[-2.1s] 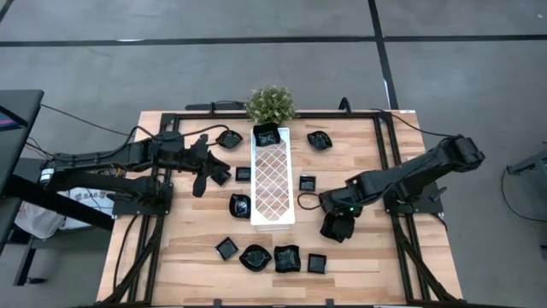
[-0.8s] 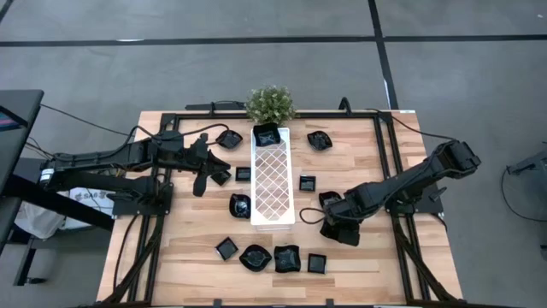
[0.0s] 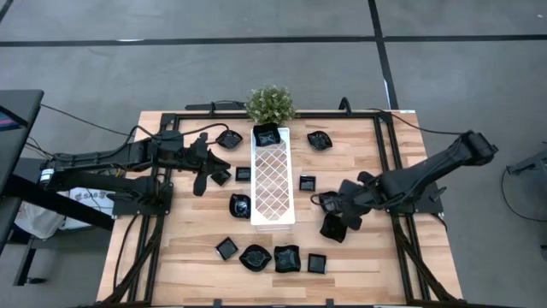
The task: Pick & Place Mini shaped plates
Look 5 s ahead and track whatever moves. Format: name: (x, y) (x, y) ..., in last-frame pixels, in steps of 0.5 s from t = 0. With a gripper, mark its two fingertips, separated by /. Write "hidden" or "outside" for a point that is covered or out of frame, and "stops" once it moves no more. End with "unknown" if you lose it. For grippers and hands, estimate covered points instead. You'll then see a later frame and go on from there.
black wavy square dish: (333, 228) (333, 228) (333, 228) (333, 228) (333, 230) (329, 232) (315, 217) (295, 165) (282, 119) (275, 121) (268, 122)
robot's left gripper: (230, 165)/(230, 166) (230, 165)/(230, 166) (230, 164)/(230, 165) (230, 164)/(230, 165) (230, 163)/(230, 165) (230, 163)/(230, 165) (230, 163)/(230, 164) (228, 153)/(228, 154) (219, 127)/(219, 128) stops
robot's right gripper: (344, 206)/(346, 201) (342, 217)/(345, 211) (340, 224)/(343, 217) (342, 227)/(345, 219) (342, 224)/(342, 222) (337, 225)/(337, 225) (327, 211)/(327, 211) (307, 153)/(307, 153) (286, 106)/(286, 106) (277, 115)/(277, 115) (281, 126)/(281, 126)

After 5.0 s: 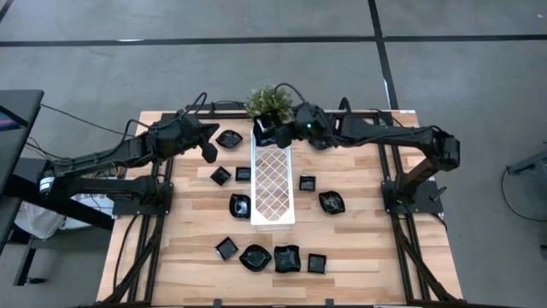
black wavy square dish: (268, 122) (268, 126) (267, 131) stops
robot's left gripper: (218, 125)/(219, 126) (220, 128)/(221, 129) (221, 128)/(221, 129) (227, 142)/(227, 143) (225, 156)/(225, 156) (222, 173)/(222, 173) (221, 187)/(221, 188) (221, 198)/(221, 198) (232, 215)/(232, 215) (229, 230)/(229, 230) (225, 238)/(225, 239)
robot's right gripper: (281, 126)/(281, 126) (280, 131)/(280, 131) (280, 132)/(282, 131) (279, 133)/(281, 131) (290, 146)/(291, 142) (305, 183)/(305, 179) (305, 232)/(304, 227) (298, 261)/(297, 257) (302, 274)/(300, 270) (297, 276)/(295, 272) (283, 280)/(282, 273)

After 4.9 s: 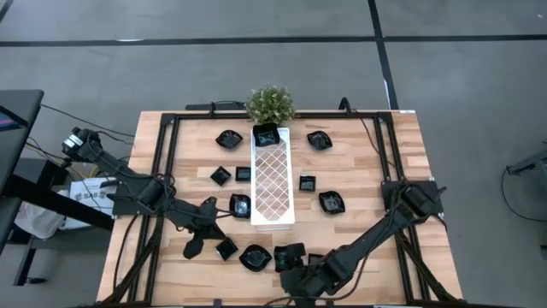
black wavy square dish: (287, 258) (287, 258) (287, 258) (287, 258) (287, 259) (284, 262) (276, 263) (264, 211) (263, 157) (268, 116) (267, 126)
robot's left gripper: (225, 238)/(225, 238) (225, 238)/(225, 239) (225, 239)/(225, 240) (225, 239)/(225, 240) (225, 239)/(225, 240) (225, 239)/(225, 240) (223, 242)/(223, 243) (211, 227)/(210, 228) (215, 168)/(215, 168) (220, 142)/(220, 143) (224, 141)/(224, 141)
robot's right gripper: (283, 281)/(282, 275) (285, 279)/(284, 269) (287, 278)/(286, 268) (287, 277)/(286, 268) (287, 272)/(287, 270) (285, 273)/(285, 273) (278, 288)/(278, 288) (267, 224)/(267, 224) (264, 146)/(264, 146) (269, 120)/(269, 120) (267, 135)/(267, 135)

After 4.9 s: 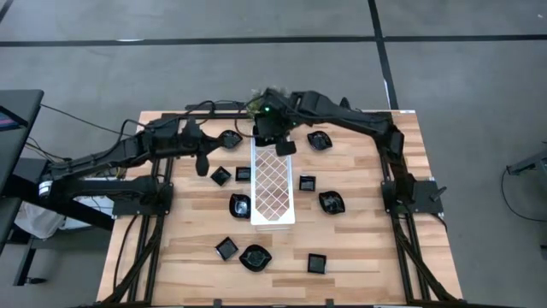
robot's left gripper: (224, 141)/(224, 142) (224, 141)/(224, 142) (222, 144)/(222, 145) (223, 151)/(223, 151) (221, 160)/(221, 160) stops
robot's right gripper: (268, 133)/(268, 133) (266, 139)/(266, 139) (271, 143)/(269, 135) (301, 125)/(301, 120) (324, 108)/(327, 104) (321, 128)/(324, 126) (316, 131)/(318, 130) (317, 136)/(319, 135) (322, 138)/(328, 134) (323, 145)/(329, 140) (323, 145)/(327, 141)

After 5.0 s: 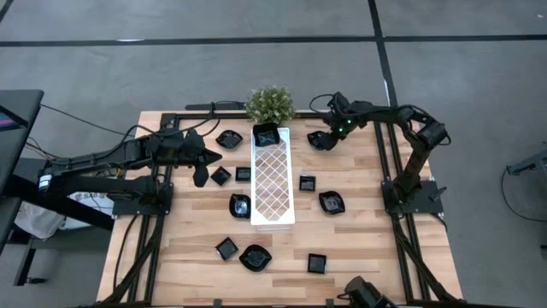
black leaf-shaped dish: (320, 140) (318, 142) (316, 139) (314, 129) (312, 118) (301, 135) (289, 158) (276, 181) (277, 176) (278, 171) (275, 168)
robot's left gripper: (221, 156)/(221, 157) (221, 156)/(221, 157) (221, 156)/(221, 157) (221, 156)/(221, 157) (221, 156)/(221, 157) (221, 156)/(221, 157) (221, 156)/(222, 156) (223, 160)/(223, 161) (224, 178)/(224, 179) stops
robot's right gripper: (323, 145)/(327, 141) (324, 144)/(324, 143) (323, 134)/(323, 134) (324, 105)/(324, 105) (323, 110)/(323, 110) (304, 137)/(304, 137) (294, 151)/(294, 151) (285, 179)/(285, 179) (284, 197)/(284, 197) (286, 168)/(286, 168) (278, 163)/(278, 163)

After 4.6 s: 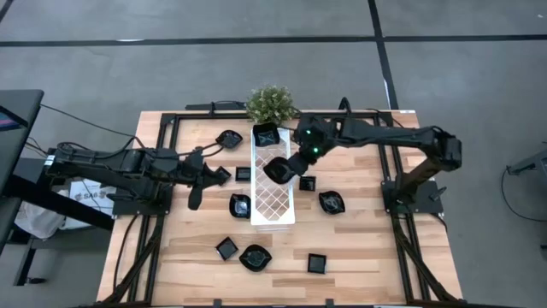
black leaf-shaped dish: (279, 170) (273, 167) (268, 164) stops
robot's left gripper: (225, 179)/(225, 180) (225, 177)/(225, 178) (225, 177)/(225, 178) (225, 177)/(225, 178) (225, 177)/(225, 178) (225, 177)/(225, 178) (225, 176)/(225, 176) (211, 142)/(213, 143) (217, 133)/(221, 138) stops
robot's right gripper: (287, 167)/(287, 167) (277, 162)/(277, 162) (277, 160)/(277, 160) (279, 158)/(280, 158) (278, 160)/(281, 157) (277, 162)/(280, 156) (286, 152)/(291, 143) (304, 132)/(310, 121) (312, 159)/(311, 145) (308, 147)/(309, 135) (307, 140)/(309, 129)

